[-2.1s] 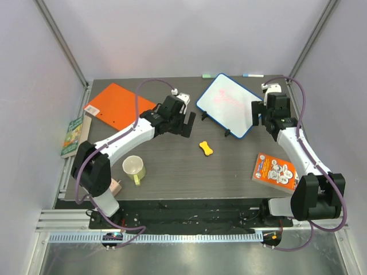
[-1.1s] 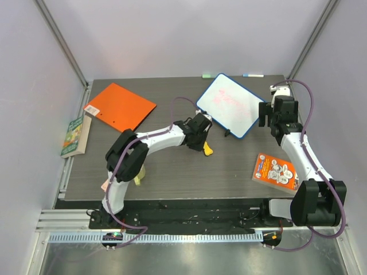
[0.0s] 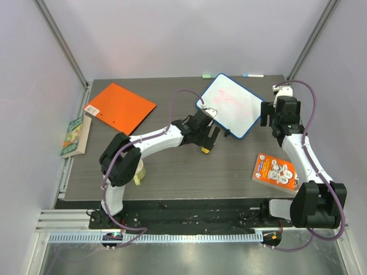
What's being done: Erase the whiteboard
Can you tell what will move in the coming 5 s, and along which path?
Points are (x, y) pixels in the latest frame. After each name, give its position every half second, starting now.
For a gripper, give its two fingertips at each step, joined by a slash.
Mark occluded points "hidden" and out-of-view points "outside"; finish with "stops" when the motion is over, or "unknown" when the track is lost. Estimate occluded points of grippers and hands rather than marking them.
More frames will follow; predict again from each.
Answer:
yellow bone-shaped eraser: (208, 147) (208, 147) (208, 147) (206, 142) (202, 132) (201, 125) (200, 122) (203, 116) (215, 97) (222, 98) (237, 106)
robot's left gripper: (194, 137)/(211, 145) (201, 143)/(214, 151) (203, 144)/(212, 149) (205, 144)/(206, 144) (201, 132)/(202, 132) (201, 123)/(202, 124) (200, 124)/(201, 125) (202, 116)/(203, 117) (214, 99)/(215, 99) (219, 98)/(220, 99) (243, 112)/(244, 112)
robot's right gripper: (269, 118)/(291, 118) (269, 119)/(291, 119) (269, 120)/(291, 120) (268, 119)/(290, 119) (274, 104)/(291, 107) (262, 103)/(271, 107) (253, 106)/(257, 109) (252, 107)/(253, 107) (253, 109)/(253, 109) (254, 113)/(254, 113) (254, 113)/(254, 113)

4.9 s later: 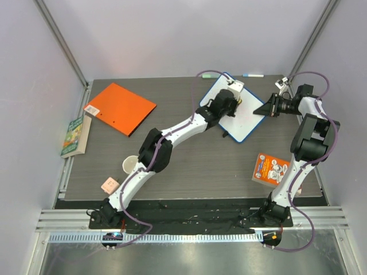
yellow bone-shaped eraser: (236, 105) (243, 109) hidden hidden hidden hidden (221, 93) (223, 92) (229, 91) (221, 83) (221, 84)
robot's left gripper: (236, 106)/(237, 107) (241, 110)/(242, 110) (210, 92)/(211, 92) (229, 101)/(230, 102) (226, 103)/(227, 103) (211, 102)/(212, 102) (220, 97)/(221, 97) (222, 96)/(223, 96) (233, 96)/(234, 97) (217, 82)/(218, 82) (222, 86)/(223, 86)
robot's right gripper: (254, 113)/(254, 113) (253, 112)/(254, 112) (253, 112)/(253, 112) (253, 113)/(253, 113) (252, 113)/(253, 113) (251, 112)/(252, 112) (251, 113)/(251, 113) (249, 112)/(249, 112) stops

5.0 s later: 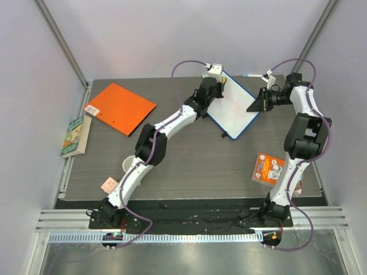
yellow bone-shaped eraser: (221, 84) hidden hidden hidden hidden hidden hidden hidden hidden (257, 134) (243, 142)
robot's left gripper: (223, 87)/(224, 87) (238, 95)/(239, 95) (215, 92)/(216, 92) (240, 115)/(241, 115) (238, 117)/(240, 117) (234, 118)/(235, 117) (231, 121)/(232, 121) (232, 122)/(233, 122) (237, 125)/(238, 126) (256, 133)/(257, 134) (241, 146)/(242, 146)

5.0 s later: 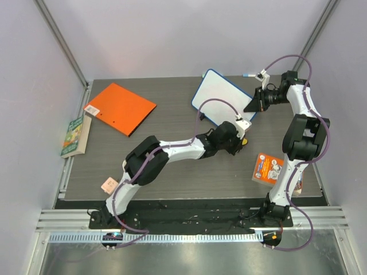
yellow bone-shaped eraser: (241, 143) (236, 115) (234, 101) hidden hidden hidden hidden (234, 122) (228, 118) (226, 115) (233, 101)
robot's left gripper: (241, 146)/(242, 147) (235, 113)/(236, 114) (235, 105)/(236, 105) (239, 114)/(240, 114) (241, 117)/(242, 118) (241, 119)/(242, 119) (242, 124)/(243, 125) (233, 125)/(234, 125) (225, 119)/(226, 119) (226, 118)/(227, 118) (236, 99)/(237, 99)

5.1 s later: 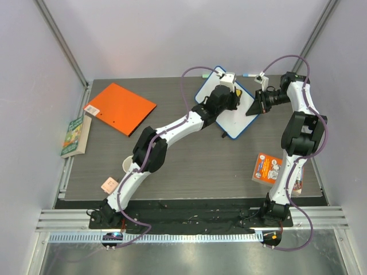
yellow bone-shaped eraser: (236, 96) (235, 111) (232, 113) (228, 105) hidden (205, 97) hidden (207, 84) (228, 95) (236, 106) (239, 111)
robot's left gripper: (236, 98)/(237, 98) (237, 115)/(238, 115) (235, 119)/(236, 119) (219, 100)/(220, 100) (205, 93)/(206, 93) (215, 112)/(216, 112) (215, 112)/(216, 112) (210, 82)/(211, 82) (230, 100)/(231, 100) (237, 109)/(238, 110) (240, 115)/(241, 115)

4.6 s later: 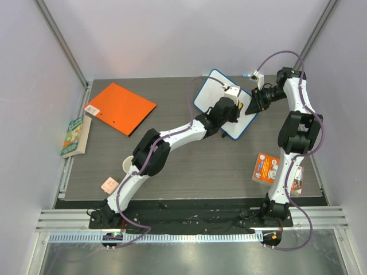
yellow bone-shaped eraser: (237, 108) (239, 112) hidden hidden (228, 123) (229, 115) (237, 116) (241, 120) (233, 116) (217, 111) hidden
robot's left gripper: (239, 112)/(240, 112) (240, 116)/(241, 117) (239, 122)/(240, 122) (233, 131)/(234, 131) (225, 121)/(226, 121) (233, 117)/(234, 117) (238, 118)/(239, 118) (241, 124)/(242, 125) (240, 124)/(241, 125) (216, 114)/(217, 114) (200, 116)/(201, 116)

